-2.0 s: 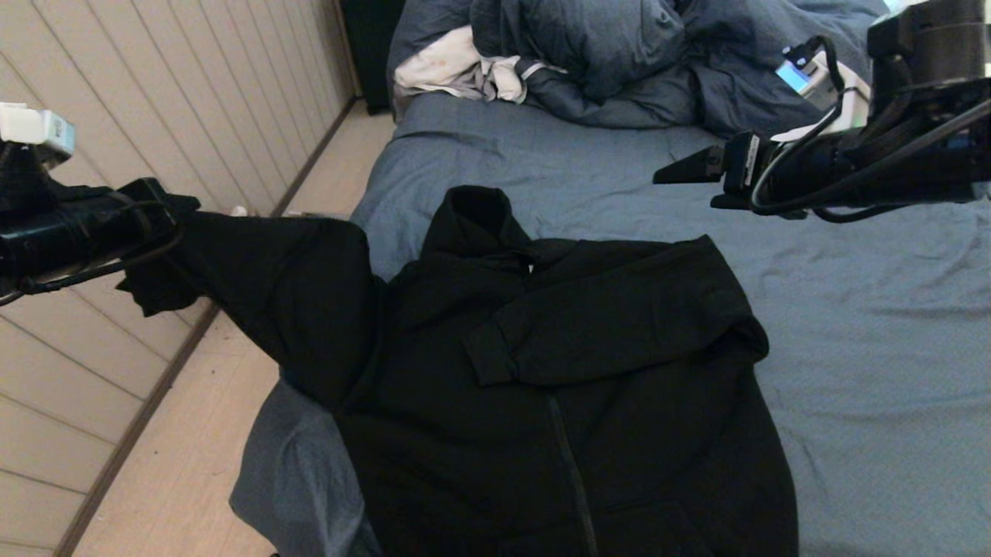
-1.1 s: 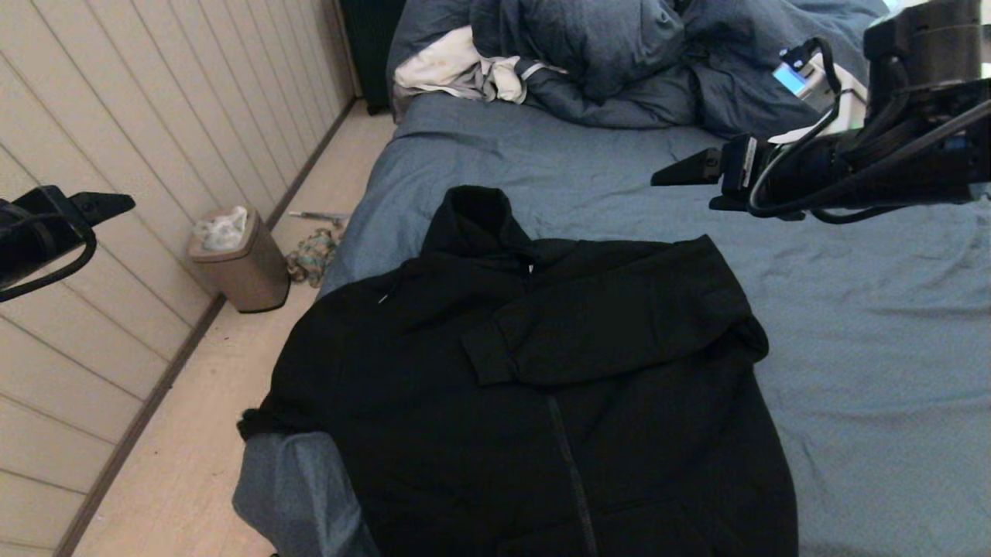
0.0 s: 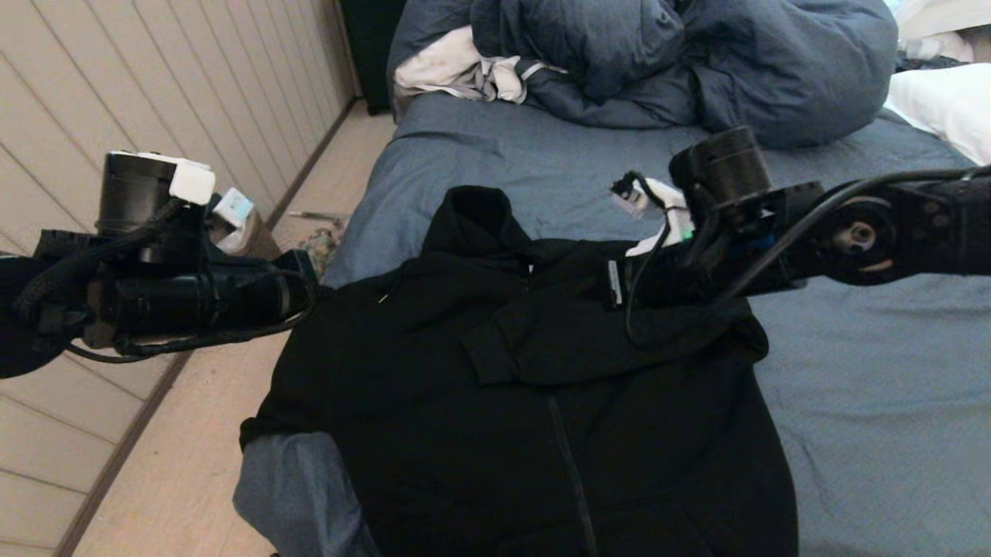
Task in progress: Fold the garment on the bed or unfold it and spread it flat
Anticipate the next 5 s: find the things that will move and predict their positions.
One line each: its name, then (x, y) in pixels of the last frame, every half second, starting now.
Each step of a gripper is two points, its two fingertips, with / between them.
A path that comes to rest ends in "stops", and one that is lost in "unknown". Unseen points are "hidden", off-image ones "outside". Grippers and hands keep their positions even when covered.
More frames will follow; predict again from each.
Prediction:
black zip-up hoodie: (542, 395) (542, 395) (542, 395) (542, 395) (542, 395) (544, 394) (551, 391) (561, 387) (567, 388) stops
robot's left gripper: (333, 297)/(334, 296) (337, 306)/(339, 305) (339, 309)/(340, 308) (342, 314)/(343, 313) (345, 318)/(346, 317) stops
robot's right gripper: (581, 300)/(583, 300) (536, 367)/(552, 361) (500, 385)/(546, 365) (493, 373)/(544, 352) (521, 363)/(524, 362) (553, 320)/(556, 319) (754, 233)/(759, 233) (892, 227)/(897, 227) (953, 237)/(959, 237) (959, 277)/(963, 278) (954, 272)/outside

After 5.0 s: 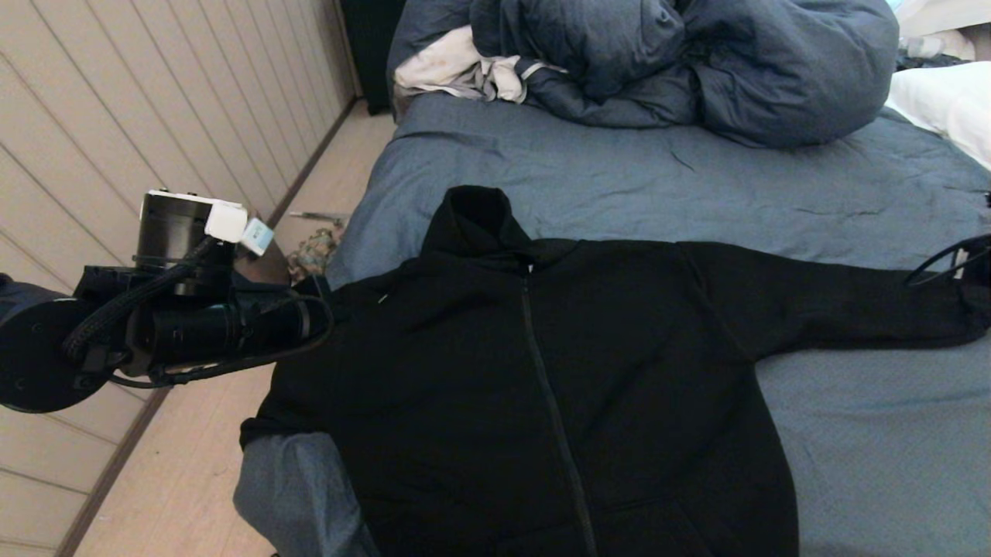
robot's left gripper: (349, 319)/(351, 318) (355, 318)/(356, 317) (354, 314)/(355, 314) (354, 313)/(355, 313) (353, 313)/(354, 313) (292, 288)/(294, 287) (34, 401)/(36, 402) outside outside outside outside
robot's right gripper: (954, 272)/outside (952, 234)/outside (814, 246)/(825, 250) (725, 255)/(727, 255) (697, 252)/(700, 253) (751, 236)/(753, 237) outside outside outside outside outside

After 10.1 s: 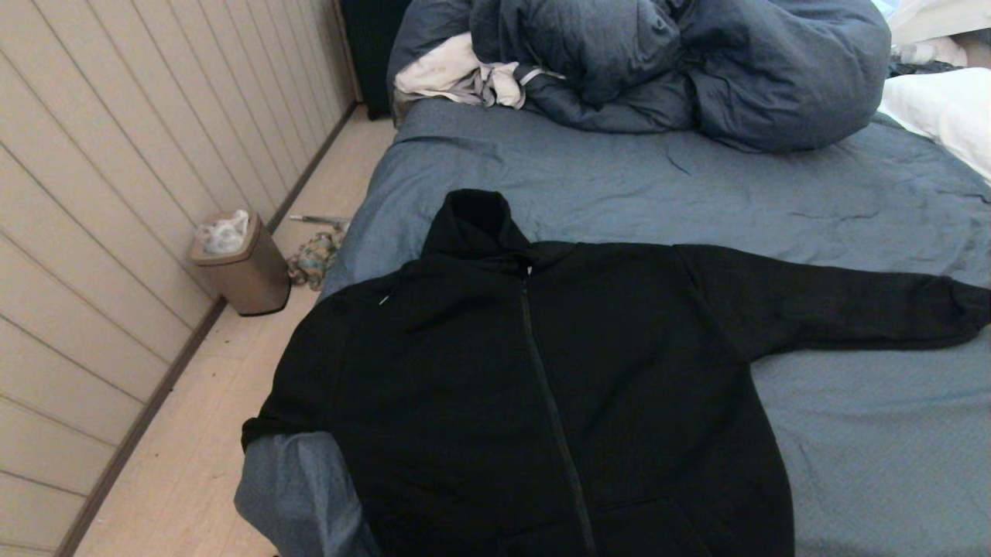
robot's left gripper: outside outside outside (61, 345)/(63, 345) (220, 347)/(221, 346) (238, 379)/(239, 378) (249, 378)/(250, 378) (251, 387)/(252, 386) (257, 395)/(258, 395) stops
robot's right gripper: outside outside outside (946, 287)/(949, 288) outside outside (974, 307)/outside (924, 311)/(989, 332) (899, 314)/(946, 329) (927, 317)/(931, 318) (952, 228)/(956, 229)

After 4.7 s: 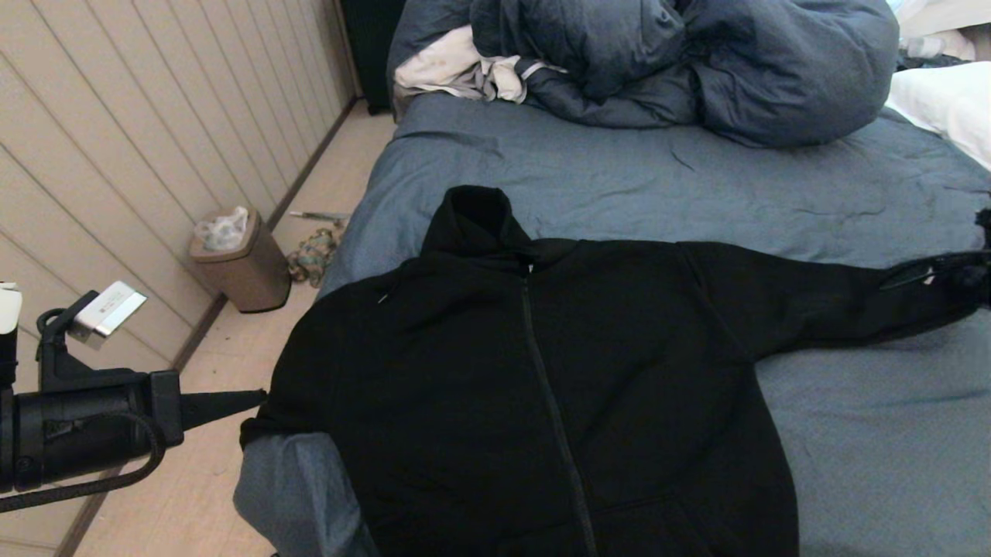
black zip-up hoodie: (568, 390) (561, 386) (547, 384) (537, 386) (536, 391) stops
robot's left gripper: (263, 400)/(264, 399) (259, 401)/(260, 401) (254, 403)/(255, 403) (251, 404)/(252, 404) (249, 405)/(250, 405) (256, 413)/(257, 413) (256, 413)/(257, 413) (257, 414)/(258, 413) (227, 355)/(228, 354) (192, 349)/(197, 344) (215, 405)/(247, 361)
robot's right gripper: (946, 286)/(949, 287) (895, 171)/(899, 171) (665, 114)/(669, 114) (508, 177)/(512, 177) (488, 215)/(492, 214) (502, 224)/(506, 223) (450, 262)/(491, 251) (463, 233)/(527, 224) (634, 197)/(637, 197) (754, 211)/(757, 212) (763, 190)/(766, 190)

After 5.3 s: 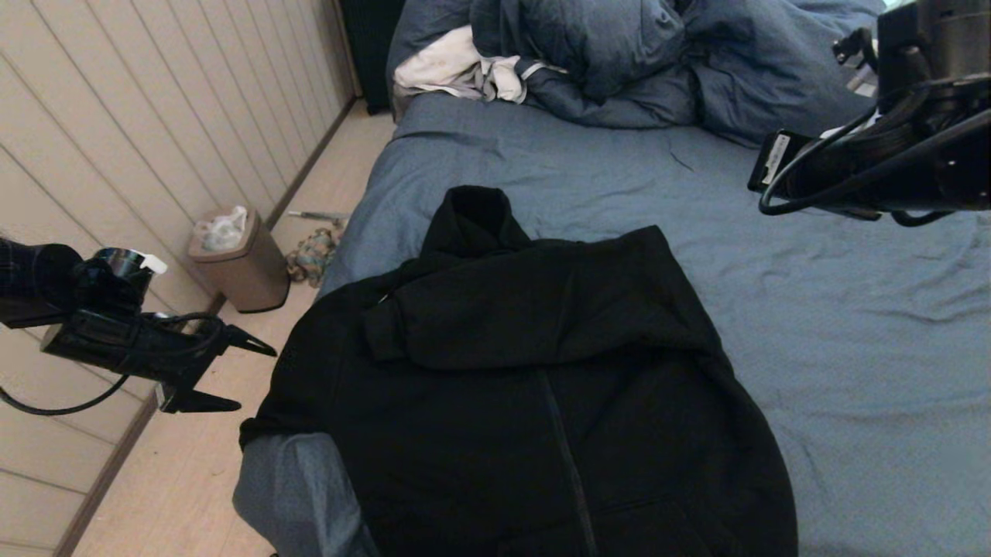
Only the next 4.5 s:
black zip-up hoodie: (536, 396) (536, 396) (536, 396) (536, 396) (537, 395) (540, 394) (554, 394) (570, 396) stops
robot's left gripper: (240, 410)/(278, 359) (261, 421)/(305, 366) (276, 400)/(303, 367) (286, 376)/(287, 375) (280, 362)/(281, 360) (328, 309)/(329, 308) (432, 315)/(433, 315) (523, 382)/(525, 382) (515, 381)/(546, 383) (511, 347)/(584, 348)
robot's right gripper: (760, 185)/(763, 186) (745, 185)/(748, 185) (747, 178)/(750, 179) (749, 172)/(752, 173) (748, 173)/(750, 174) (750, 191)/(753, 191) (722, 201)/(724, 202) (695, 208)/(697, 208) stops

